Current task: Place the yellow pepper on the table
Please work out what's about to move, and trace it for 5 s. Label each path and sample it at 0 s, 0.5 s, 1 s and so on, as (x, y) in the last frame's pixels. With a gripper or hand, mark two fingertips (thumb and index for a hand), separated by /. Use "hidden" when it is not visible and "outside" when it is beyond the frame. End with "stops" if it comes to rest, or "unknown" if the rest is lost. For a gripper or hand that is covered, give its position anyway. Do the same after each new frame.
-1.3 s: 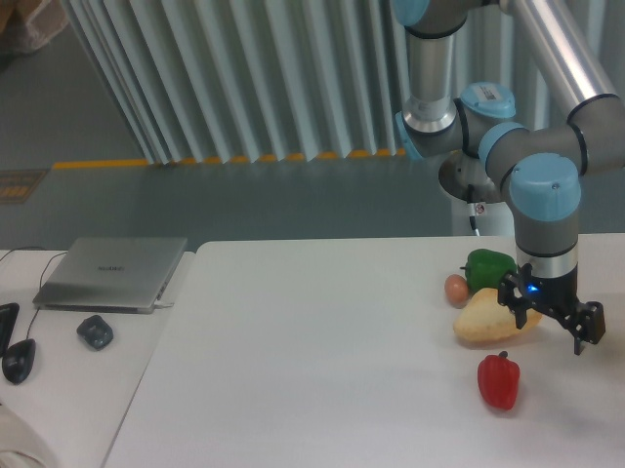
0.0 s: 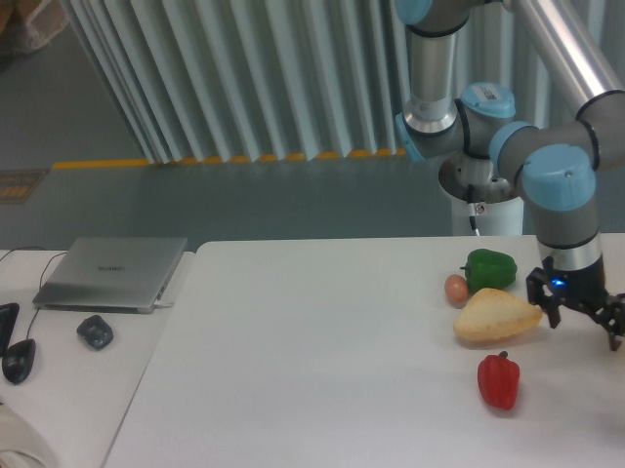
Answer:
gripper: (620, 345)/(562, 325) outside/(607, 305) outside outside outside outside outside outside outside outside outside

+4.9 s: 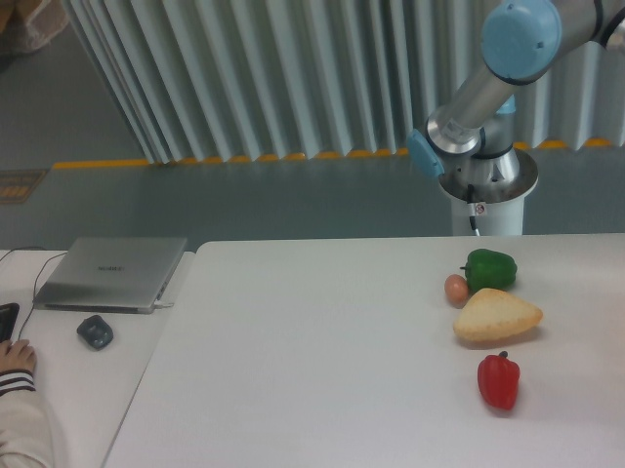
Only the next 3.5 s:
yellow bell pepper: hidden hidden hidden hidden hidden (563, 354) (565, 364) (558, 379)
human hand: (0, 353)/(9, 341) (2, 339)/(16, 335) (2, 340)/(15, 337) (2, 341)/(15, 338) (0, 352)/(7, 341) stops
gripper: outside outside outside outside outside (608, 348)/(577, 328) (587, 374)/(559, 358) (581, 388)/(553, 372)

